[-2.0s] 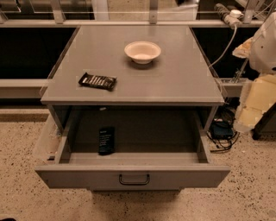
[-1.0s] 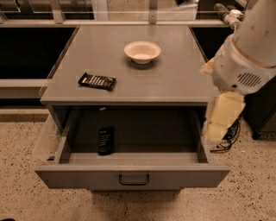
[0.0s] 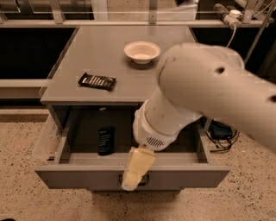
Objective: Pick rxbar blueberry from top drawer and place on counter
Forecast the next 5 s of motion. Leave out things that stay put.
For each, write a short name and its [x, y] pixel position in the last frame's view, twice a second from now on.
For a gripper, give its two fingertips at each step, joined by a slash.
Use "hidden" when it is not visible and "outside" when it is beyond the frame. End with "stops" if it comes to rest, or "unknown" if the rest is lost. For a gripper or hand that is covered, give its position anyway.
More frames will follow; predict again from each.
robot gripper with yellow fingers: [128, 188]/[136, 117] [115, 186]/[127, 121] [108, 178]/[122, 119] [103, 167]/[119, 115] [99, 156]/[116, 110] [99, 157]/[116, 112] [98, 162]/[116, 117] [92, 162]/[111, 119] [89, 158]/[108, 117] [84, 152]/[104, 112] [84, 151]/[104, 112]

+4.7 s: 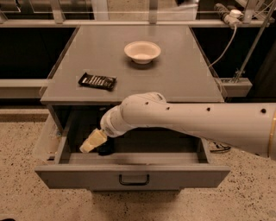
robot gripper with yellow fingers: [83, 150]/[104, 111] [85, 151]/[105, 113] [85, 152]/[104, 116] [86, 154]/[104, 118] [89, 155]/[106, 119] [93, 155]/[109, 121] [95, 156]/[111, 122] [94, 158]/[111, 124] [94, 157]/[110, 126] [96, 152]/[108, 130] [100, 147]/[108, 133]

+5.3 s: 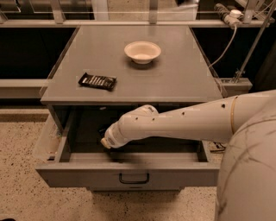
dark blue rxbar blueberry bar: [109, 137] [110, 137] [112, 138] [127, 135] [142, 136] [142, 131] [145, 123] [159, 104] [167, 88] [168, 79] [162, 74]
robot gripper with yellow fingers: [104, 144]/[109, 135] [106, 144]/[110, 135] [110, 144]/[114, 135] [124, 143]/[129, 134] [138, 145]/[143, 136] [137, 139]/[143, 130] [140, 130]/[146, 122] [154, 113]/[160, 104] [164, 98]/[169, 88] [165, 87]/[169, 79] [160, 80]/[164, 73]

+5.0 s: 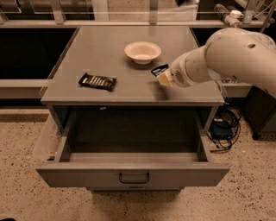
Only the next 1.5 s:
dark blue rxbar blueberry bar: [162, 74] [162, 77] [161, 81] [160, 84]
robot gripper with yellow fingers: [160, 80]/[164, 73] [159, 82]/[163, 75] [156, 84]/[163, 76] [152, 86]/[163, 75]

